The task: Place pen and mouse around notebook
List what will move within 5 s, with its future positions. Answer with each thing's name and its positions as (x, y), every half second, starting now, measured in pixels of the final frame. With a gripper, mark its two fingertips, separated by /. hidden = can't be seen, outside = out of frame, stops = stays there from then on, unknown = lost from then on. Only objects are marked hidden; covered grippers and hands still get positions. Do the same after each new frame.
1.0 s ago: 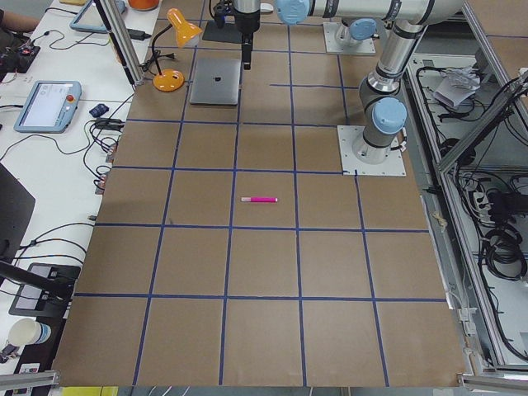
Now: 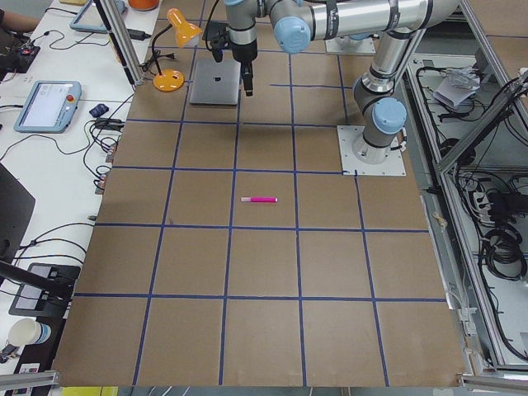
pink pen: (259, 200) (259, 200) (259, 200) (259, 200) (259, 200) (259, 200) (260, 184) (263, 151) (266, 116) (267, 95) (264, 89)
white computer mouse: hidden hidden (263, 8) (263, 8) (263, 8) (263, 8) (261, 5) (251, 6) (234, 17) (225, 24) (224, 28)
right gripper: (249, 96)/(248, 90) (255, 149)/(255, 143) (261, 199)/(261, 192) (261, 202)/(261, 195) (261, 205)/(261, 198) (262, 205)/(262, 199) (263, 187)/(263, 182) (266, 152)/(266, 149) (267, 115)/(270, 114) (266, 93)/(270, 94) (262, 86)/(267, 87)
left gripper: outside outside outside outside (261, 12)/(261, 5) (261, 12)/(261, 5) (259, 9)/(259, 3) (249, 11)/(249, 4) (231, 21)/(231, 14) (221, 25)/(221, 18) (220, 24)/(220, 16)

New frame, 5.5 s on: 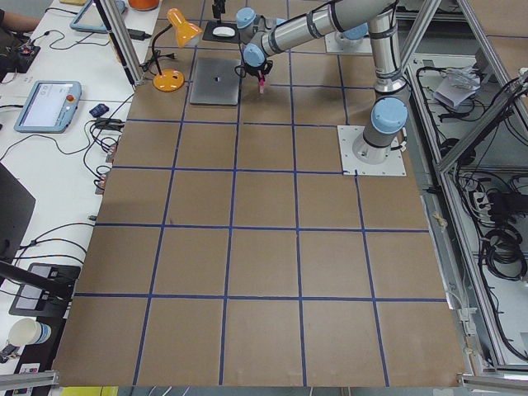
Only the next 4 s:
right gripper: (259, 80)/(264, 80) (252, 81)/(263, 81) (252, 82)/(262, 80) (254, 83)/(261, 80) (253, 80)/(257, 75) (249, 69)/(250, 64) stops

